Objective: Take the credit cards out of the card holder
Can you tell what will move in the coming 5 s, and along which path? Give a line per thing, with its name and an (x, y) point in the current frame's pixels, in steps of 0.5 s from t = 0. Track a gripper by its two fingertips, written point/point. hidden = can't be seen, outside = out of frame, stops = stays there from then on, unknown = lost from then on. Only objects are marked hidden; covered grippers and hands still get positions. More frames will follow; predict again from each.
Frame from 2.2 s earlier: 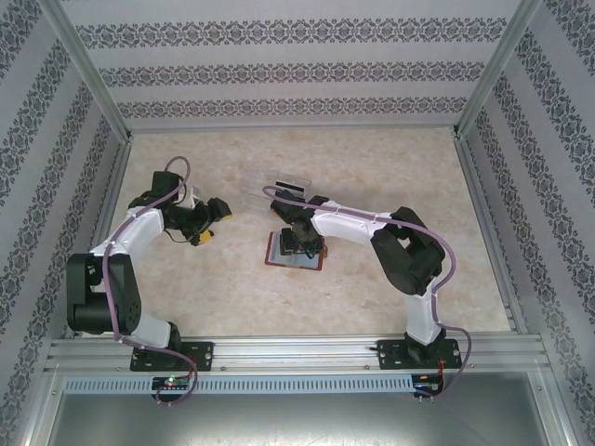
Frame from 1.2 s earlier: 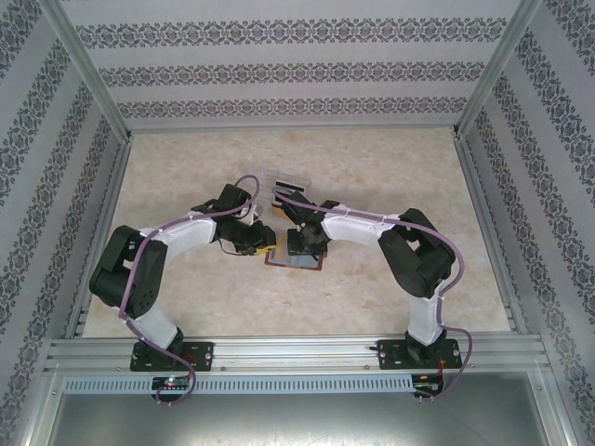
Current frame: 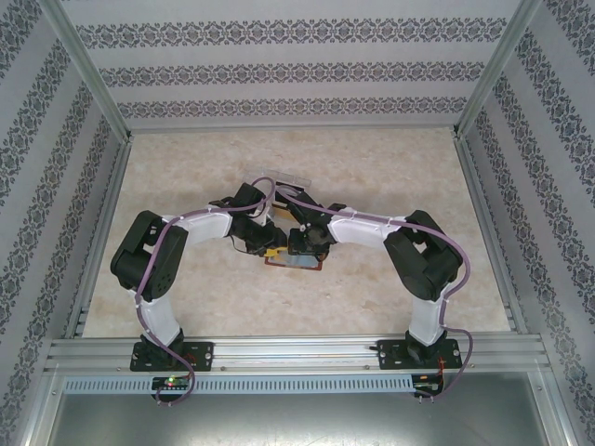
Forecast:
robot's left gripper: (281, 252)/(287, 249) (286, 248)/(294, 244) (301, 247)/(313, 241) (305, 250)/(317, 243) (305, 245)/(310, 243) (285, 240)/(290, 237) (278, 245)/(282, 243) stops
robot's right gripper: (295, 250)/(305, 251) (300, 245)/(314, 246) (319, 236)/(334, 239) (325, 234)/(340, 237) (311, 226)/(319, 227) (300, 234)/(306, 235) (300, 239)/(304, 241) (299, 243)/(303, 244) (299, 243)/(302, 244) (303, 243)/(303, 243) (307, 242)/(308, 242)

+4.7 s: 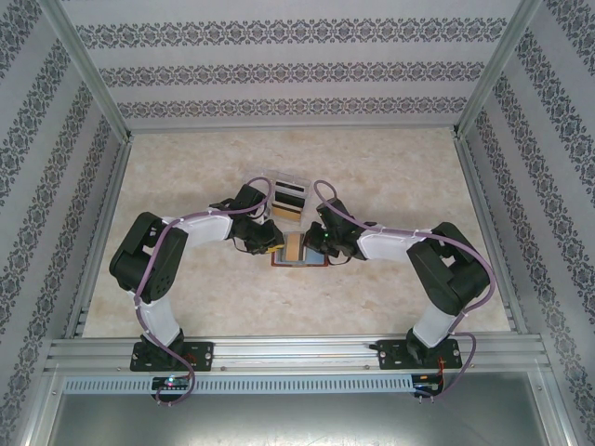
orange card with black stripe: (295, 247) (295, 247) (295, 247) (295, 247) (298, 246) (307, 230) (300, 204) (293, 187) (293, 187) (294, 186) (292, 193)
robot's left gripper: (279, 248)/(283, 246) (283, 239)/(286, 238) (286, 245)/(289, 244) (286, 245)/(288, 245) (285, 246)/(289, 244) (282, 239)/(294, 234) (281, 204)/(295, 191) (288, 183)/(289, 181) (286, 174)/(286, 174) (261, 187)/(268, 174) (207, 209)/(229, 192)
robot's right gripper: (307, 242)/(307, 242) (307, 243)/(307, 243) (306, 242)/(308, 243) (301, 242)/(306, 244) (305, 240)/(305, 240) (315, 225)/(315, 225) (306, 195)/(307, 195) (298, 178)/(298, 178) (292, 174)/(294, 176) (294, 183)/(294, 183) (288, 185)/(288, 185)

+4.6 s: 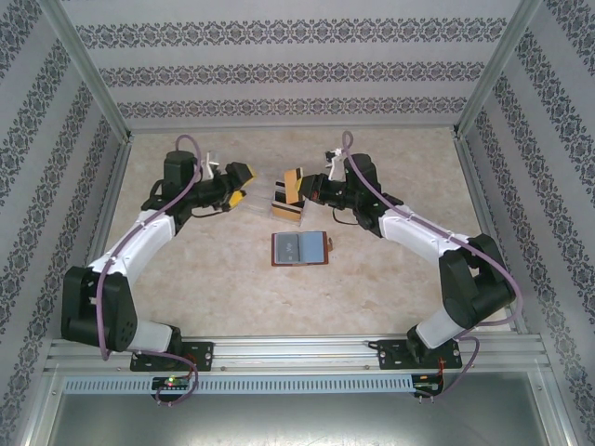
orange card with black stripe: (294, 186) (291, 195) (288, 204) (286, 209) stops
robot's left gripper: (246, 192)/(256, 176) (202, 211)/(226, 194) (194, 214)/(220, 199) (190, 212)/(217, 198) (194, 214)/(219, 199) (195, 214)/(220, 199) (201, 219)/(225, 203) (207, 226)/(229, 209) (222, 233)/(243, 216) (258, 242)/(271, 232) (280, 241)/(286, 237)
robot's right gripper: (297, 185)/(297, 185) (286, 187)/(286, 187) (282, 195)/(282, 194) (284, 207)/(284, 206) (284, 207)/(284, 207) (284, 209)/(287, 203) (284, 204)/(294, 192) (288, 245)/(309, 241) (296, 253)/(314, 252) (301, 254)/(314, 253) (303, 253)/(314, 253)

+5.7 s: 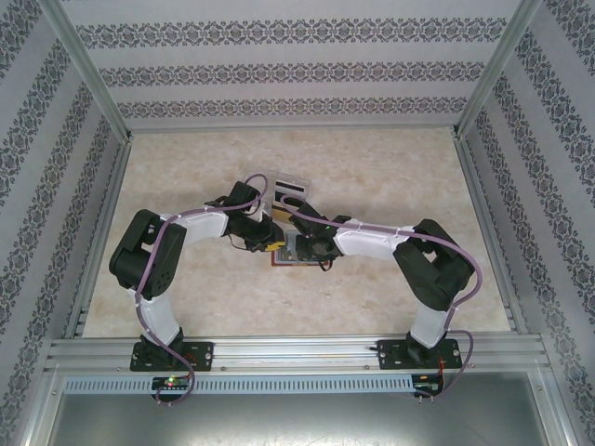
robot's left gripper: (282, 246)/(285, 243) (288, 248)/(292, 246) (291, 246)/(296, 242) (308, 237)/(319, 230) (309, 240)/(315, 237) (292, 226)/(297, 223) (276, 237)/(281, 234) (280, 243)/(284, 240) stops
robot's right gripper: (305, 253)/(312, 253) (305, 252)/(311, 252) (304, 244)/(312, 245) (323, 235)/(333, 237) (325, 235)/(336, 237) (306, 239)/(315, 241) (297, 235)/(303, 237) stops

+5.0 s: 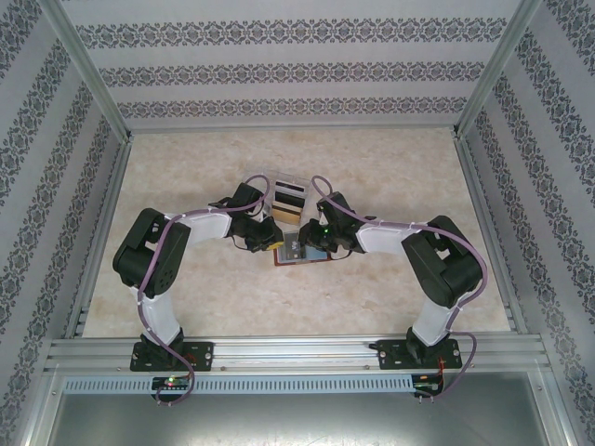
black VIP card: (295, 246) (294, 246) (294, 244) (311, 236) (304, 213) (297, 190) (295, 184) (289, 183) (280, 188) (283, 195) (287, 198)
robot's left gripper: (281, 244)/(283, 243) (281, 244)/(283, 243) (280, 244)/(283, 243) (279, 239)/(284, 236) (280, 210)/(290, 199) (292, 189)/(293, 187) (290, 181)/(290, 181) (272, 193)/(278, 182) (213, 214)/(234, 196) (202, 215)/(227, 199) (202, 216)/(227, 201)
robot's right gripper: (300, 239)/(305, 241) (299, 241)/(304, 244) (304, 239)/(304, 239) (316, 230)/(316, 230) (311, 203)/(311, 203) (307, 186)/(307, 186) (303, 183)/(304, 187) (297, 185)/(297, 185) (287, 189)/(288, 189) (286, 191)/(286, 190) (291, 196)/(292, 196)

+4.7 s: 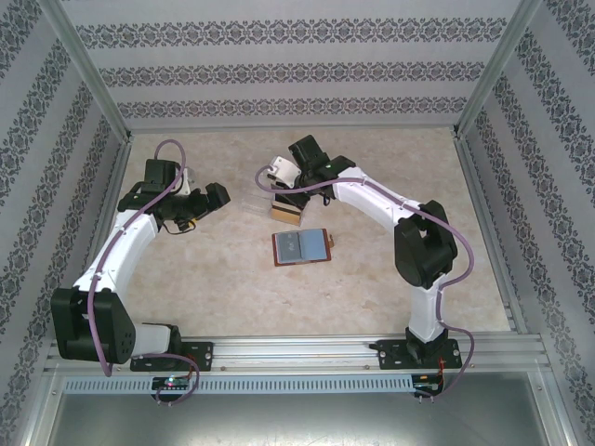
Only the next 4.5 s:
robot's left gripper: (202, 216)/(227, 200) (202, 216)/(227, 201) (203, 217)/(228, 201) (204, 217)/(228, 202) (210, 221)/(233, 204) (223, 225)/(245, 208) (241, 231)/(262, 216) (266, 244)/(283, 234) (282, 244)/(290, 239) (283, 246)/(291, 241)
robot's right gripper: (288, 193)/(288, 193) (293, 198)/(293, 198) (292, 197)/(295, 192) (290, 195)/(304, 183) (296, 235)/(318, 232) (296, 245)/(316, 243) (299, 250)/(317, 247) stops

